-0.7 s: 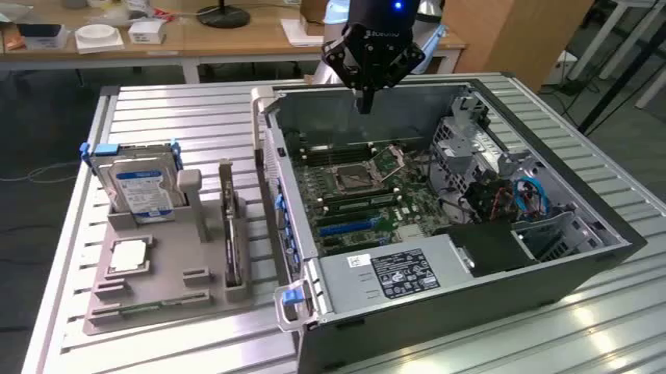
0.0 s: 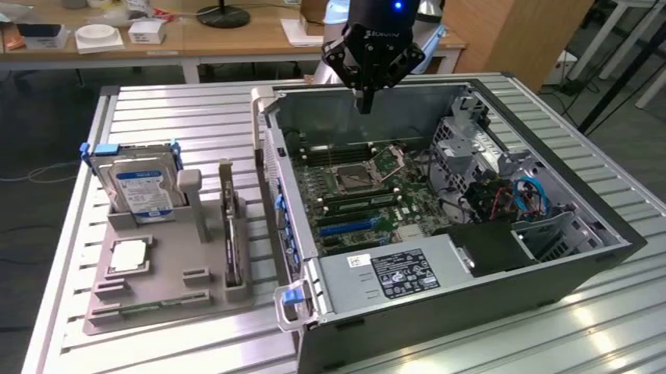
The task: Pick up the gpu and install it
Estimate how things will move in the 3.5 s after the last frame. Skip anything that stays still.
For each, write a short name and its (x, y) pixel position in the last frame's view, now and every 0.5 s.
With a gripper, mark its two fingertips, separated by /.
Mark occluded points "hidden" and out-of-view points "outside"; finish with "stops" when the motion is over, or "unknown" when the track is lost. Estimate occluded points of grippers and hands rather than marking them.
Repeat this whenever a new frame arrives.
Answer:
gripper: (363, 111)/(362, 111) (363, 111)/(362, 111) (360, 111)/(360, 111) (356, 111)/(355, 111) (352, 112)/(351, 112) (348, 112)/(348, 112) (344, 113)/(344, 113) (340, 114)/(340, 114)

